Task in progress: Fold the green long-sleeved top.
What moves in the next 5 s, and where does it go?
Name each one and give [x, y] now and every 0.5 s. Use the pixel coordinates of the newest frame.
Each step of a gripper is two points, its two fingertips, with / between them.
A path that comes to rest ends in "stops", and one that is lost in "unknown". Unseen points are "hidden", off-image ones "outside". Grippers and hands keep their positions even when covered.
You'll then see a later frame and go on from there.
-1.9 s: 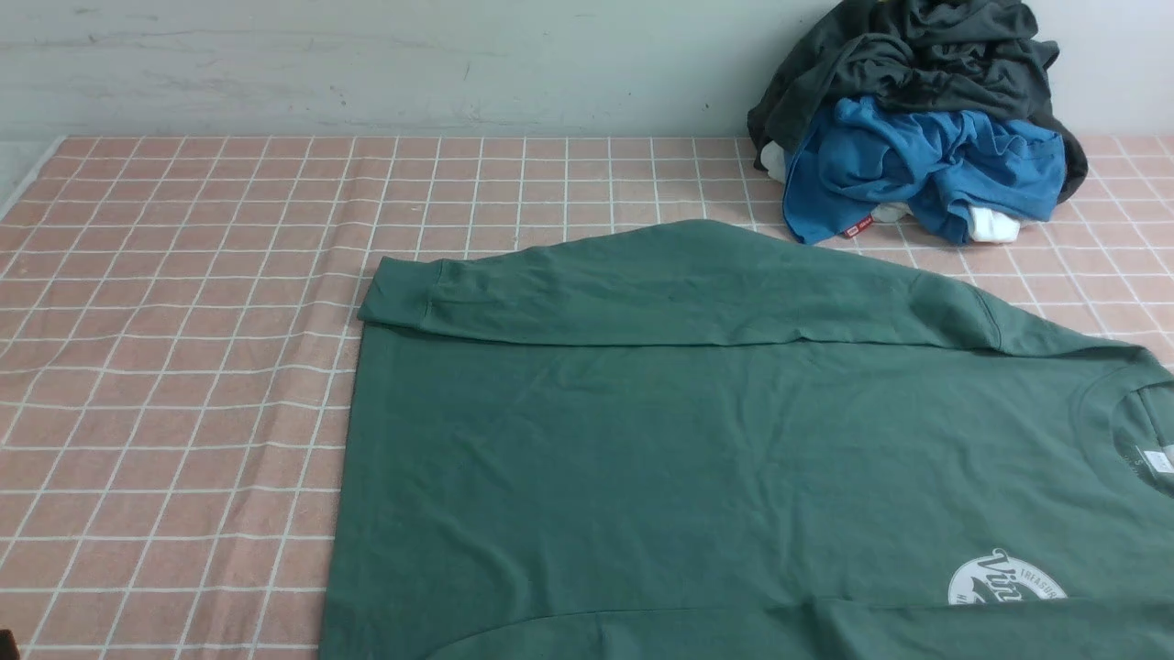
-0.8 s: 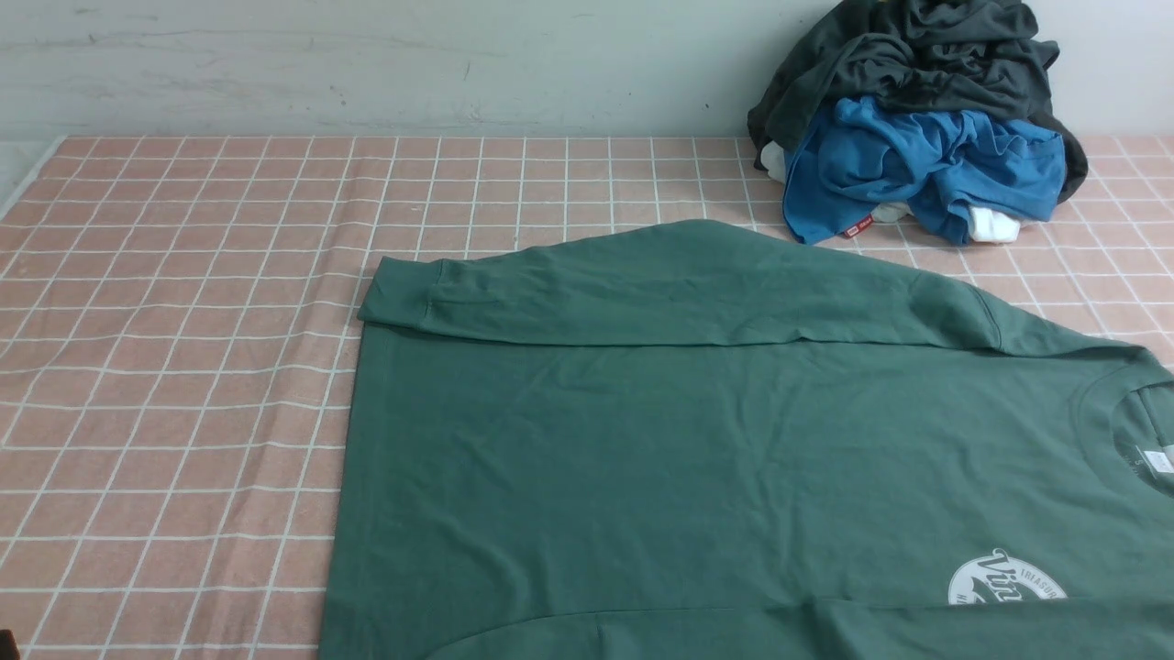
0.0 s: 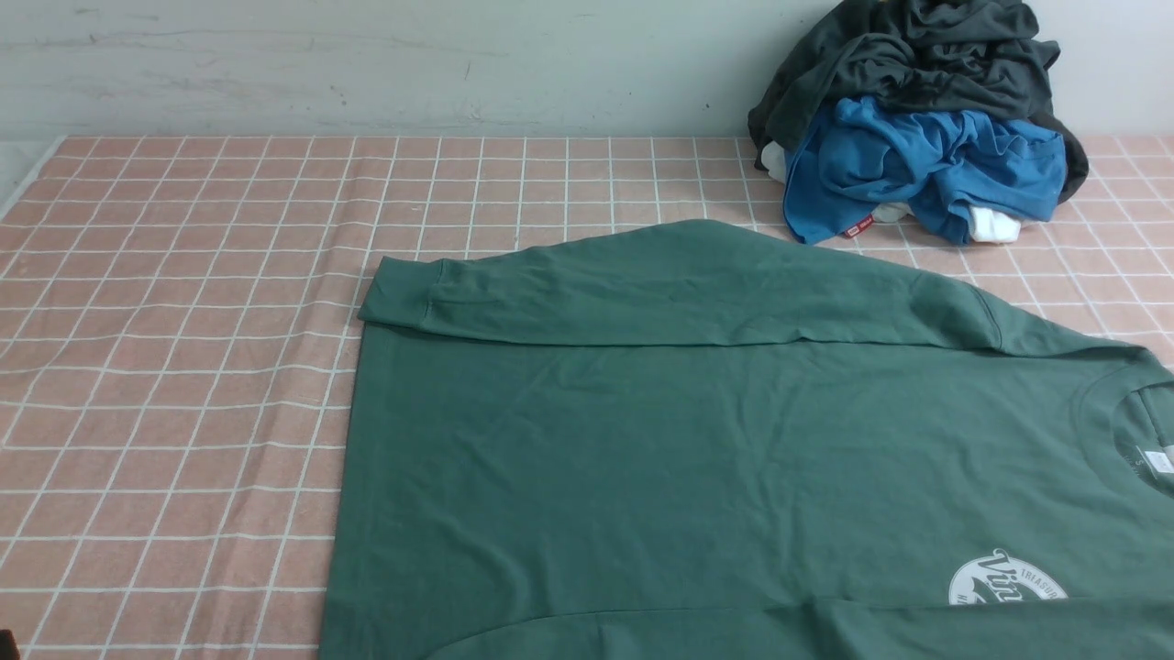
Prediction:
robot's left gripper: [1, 656]/[1, 656] [33, 647]/[33, 647] [101, 635]/[101, 635] [1, 521]/[1, 521] [125, 547]/[129, 549] outside outside outside [447, 468]/[451, 474] [416, 422]/[420, 426] [377, 395]/[420, 420]
robot's right gripper: outside outside outside outside outside outside outside outside outside outside [1055, 612]/[1055, 612]

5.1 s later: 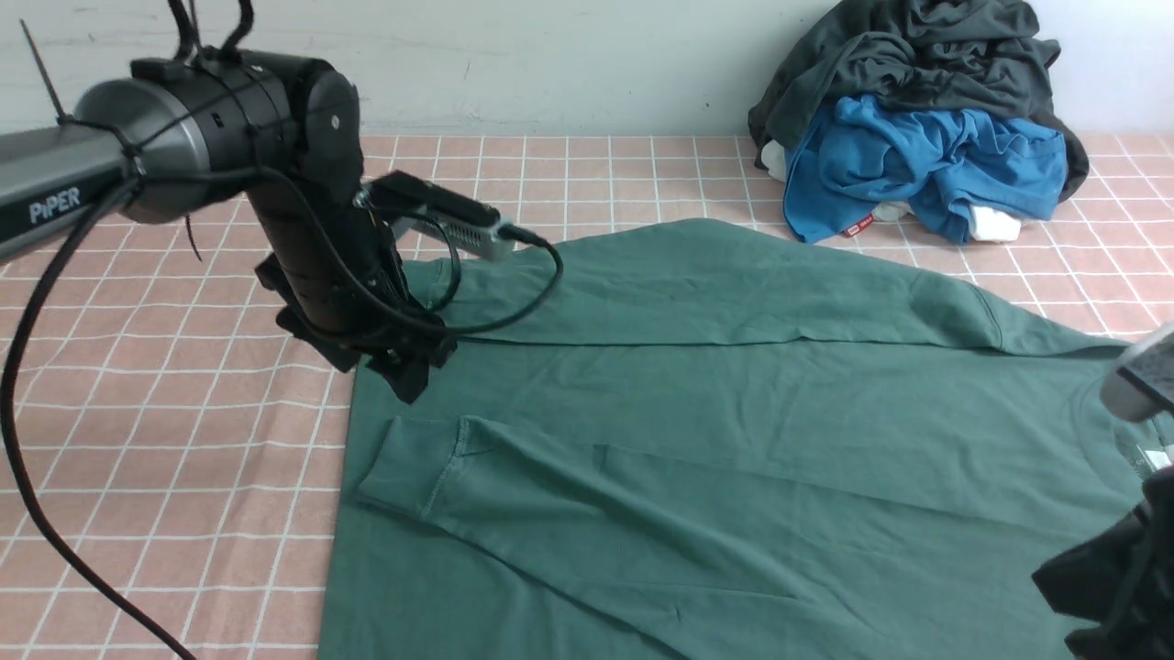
green long-sleeved top: [752, 477] [752, 477] [752, 477] [752, 477] [752, 478] [752, 478] [748, 495] stops
robot's left gripper: [358, 362]/[411, 390] [352, 279]/[408, 286] [353, 300]/[400, 302] [377, 306]/[386, 307] [376, 280]/[384, 281] [383, 290]/[386, 290] [321, 466]/[325, 466] [318, 618]/[323, 618] outside outside outside
robot's right gripper: [1056, 586]/[1056, 586] [987, 473]/[987, 473] [964, 490]/[964, 490] [962, 491]/[962, 491] [961, 491]/[961, 491] [973, 462]/[973, 462] [999, 449]/[999, 449] [968, 559]/[968, 559] [1029, 537]/[1029, 537] [1060, 561]/[1060, 561] [1056, 593]/[1056, 593]

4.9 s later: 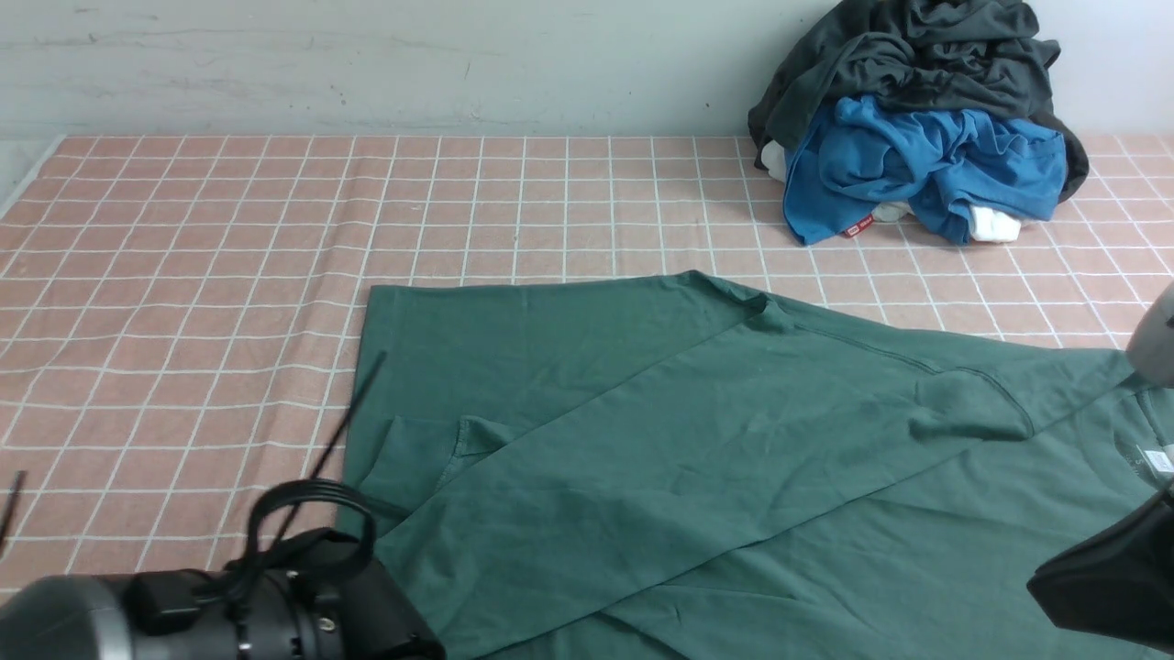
green long-sleeved top: [743, 502] [743, 502] [743, 502] [743, 502] [743, 502] [743, 502] [743, 502] [743, 502] [726, 507] [699, 515] [677, 521]
robot's right gripper: [1056, 594]/[1056, 594] [1056, 594]/[1056, 594] [1056, 594]/[1056, 594] [1056, 594]/[1056, 594] [1056, 594]/[1056, 594] [1056, 594]/[1056, 594] [1056, 594]/[1056, 594] [1056, 594]/[1056, 594] [1054, 595]/[1054, 595] outside outside

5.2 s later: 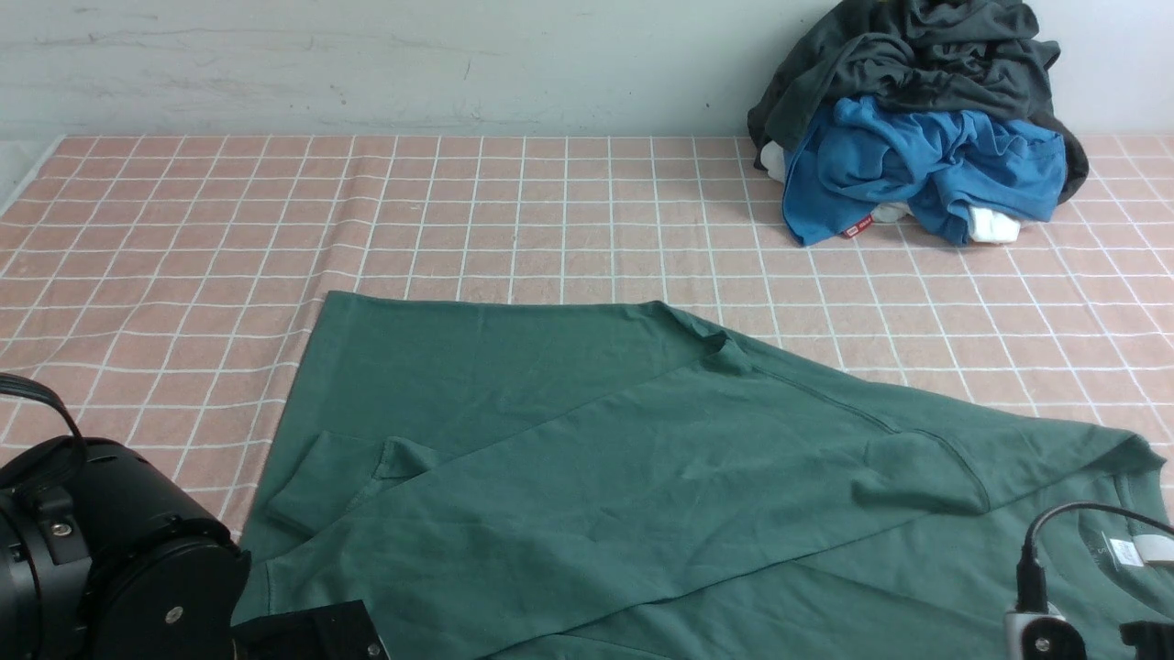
green long-sleeved top: [677, 521] [672, 510] [663, 489] [654, 469] [669, 448] [686, 428] [693, 417] [692, 413] [682, 394] stops
robot's left gripper: outside outside outside [255, 390]/[256, 391] [295, 280]/[296, 281] [316, 296]/[332, 309] [263, 267]/[307, 281] [343, 294]/[343, 294] [378, 292]/[378, 292] [367, 337]/[367, 337] [356, 317]/[356, 317]
robot's right gripper: outside outside outside [1012, 442]/[1012, 440] [937, 348]/[938, 347] [925, 332]/[939, 318] [802, 336]/[836, 314] [719, 348]/[734, 339] [782, 263]/[799, 260] [710, 300]/[725, 295] [811, 221]/[828, 216]

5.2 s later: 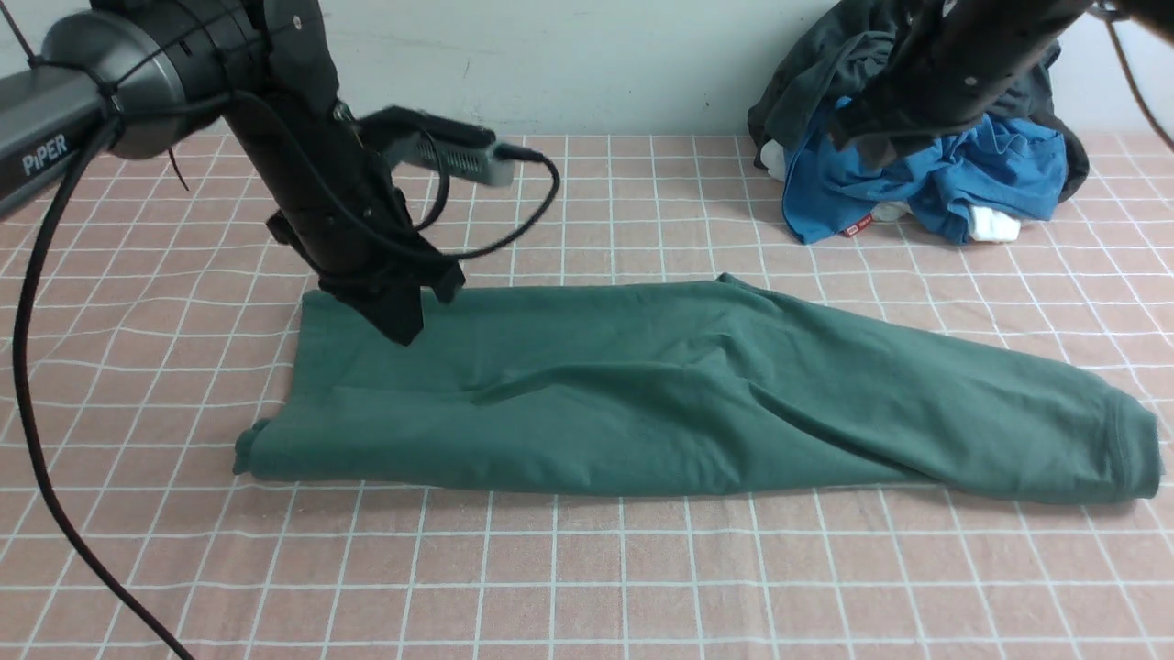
green long-sleeved top: [682, 394] [676, 398] [671, 401] [671, 401] [680, 398] [691, 387] [640, 367] [619, 383] [598, 400] stops
robot's left gripper: [405, 343]/[405, 343] [355, 524]/[355, 524] [289, 517]/[289, 517] [293, 516]/[293, 516] [293, 515]/[293, 515] [253, 394]/[253, 395] [126, 285]/[126, 285] [39, 415]/[39, 415] [48, 516]/[48, 516] [53, 541]/[53, 541] outside
robot's right gripper: [872, 168]/[890, 160] [929, 459]/[947, 452] [1097, 427]/[1120, 424] [1090, 438]/[1167, 447] [1065, 442]/[1108, 446] outside [767, 97]/[773, 94] [492, 315]/[507, 311] [487, 281]/[543, 266] [450, 471]/[500, 437] [537, 226]/[602, 177]

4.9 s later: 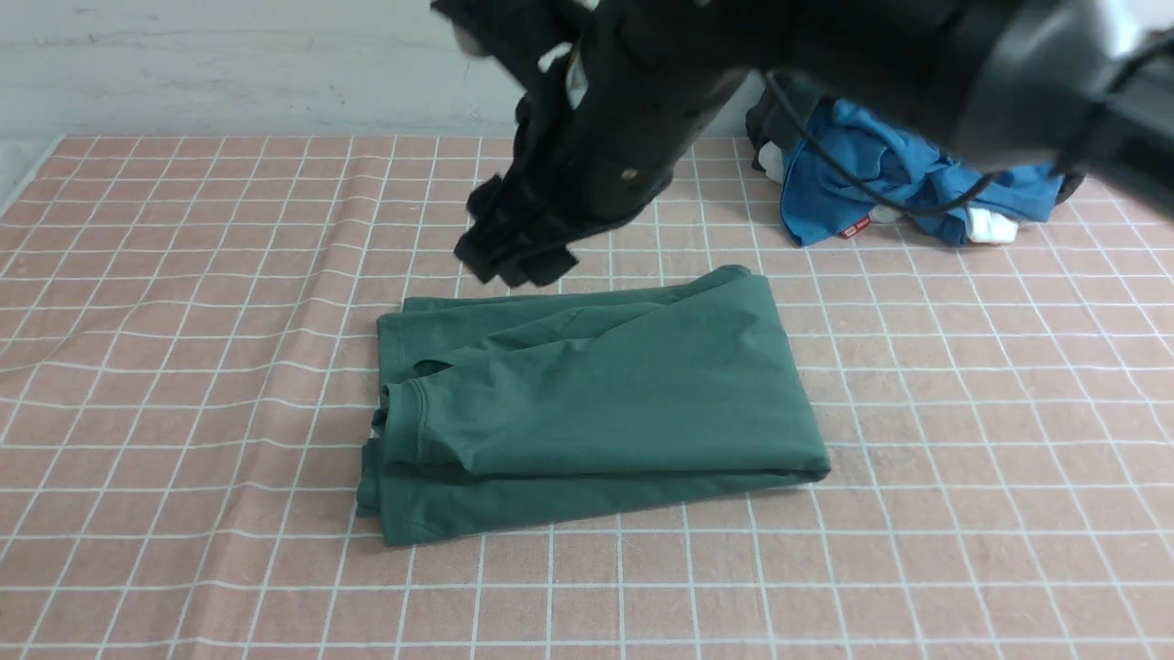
robot's left gripper: outside outside outside outside outside outside outside outside outside outside [21, 648]/[21, 648]
robot's right gripper: [511, 261]/[571, 214] [783, 275]/[854, 209] outside outside [1078, 502]/[1078, 502] outside outside stops

